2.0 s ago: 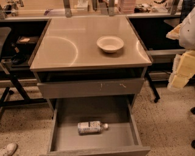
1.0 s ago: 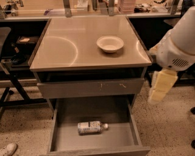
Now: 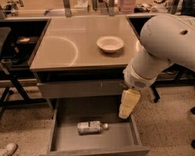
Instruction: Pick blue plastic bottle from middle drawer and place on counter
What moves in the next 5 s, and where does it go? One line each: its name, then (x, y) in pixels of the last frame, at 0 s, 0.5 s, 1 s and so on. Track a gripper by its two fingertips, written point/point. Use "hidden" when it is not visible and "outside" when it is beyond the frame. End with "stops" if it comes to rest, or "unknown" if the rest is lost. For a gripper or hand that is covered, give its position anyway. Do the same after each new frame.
yellow-fingered robot gripper: (123, 117)/(123, 72) (115, 120)/(117, 78) (100, 124)/(104, 86) (94, 126)/(98, 91) (94, 127)/(99, 92) (93, 134)/(97, 102) (93, 139)/(97, 109) (93, 140)/(97, 110) (92, 140)/(96, 112) (92, 140)/(96, 114) (92, 140)/(96, 115)

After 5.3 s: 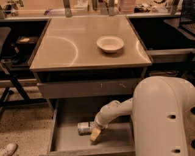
blue-labeled plastic bottle: (92, 128) (92, 127) (92, 126) (91, 127) (89, 126) (86, 122) (86, 120) (82, 115) (76, 105) (74, 94) (72, 83)
yellow-fingered robot gripper: (92, 140)/(96, 116) (92, 136)/(95, 121) (93, 133)/(95, 122) (91, 135)/(94, 123) (89, 135)/(92, 122) (87, 132)/(90, 118) (86, 130)/(90, 116) (83, 126)/(86, 112) (77, 116)/(80, 101) (75, 105)/(78, 91) (73, 95)/(76, 80)

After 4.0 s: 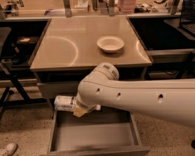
blue-labeled plastic bottle: (76, 105) (74, 94) (72, 83) (71, 71) (71, 59) (68, 51) (62, 47) (59, 48) (60, 49) stops
yellow-fingered robot gripper: (77, 116)/(80, 101) (75, 105)/(78, 91) (73, 95)/(76, 80) (71, 83)/(75, 68) (70, 70)/(74, 56) (66, 61)/(70, 48) (60, 56)/(64, 43) (57, 57)/(61, 45) (58, 58)/(62, 46) (58, 58)/(62, 46) (59, 58)/(63, 44)

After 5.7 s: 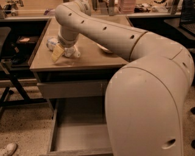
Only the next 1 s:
yellow-fingered robot gripper: (53, 62)/(64, 35) (55, 55)/(65, 29) (63, 36)/(70, 11)

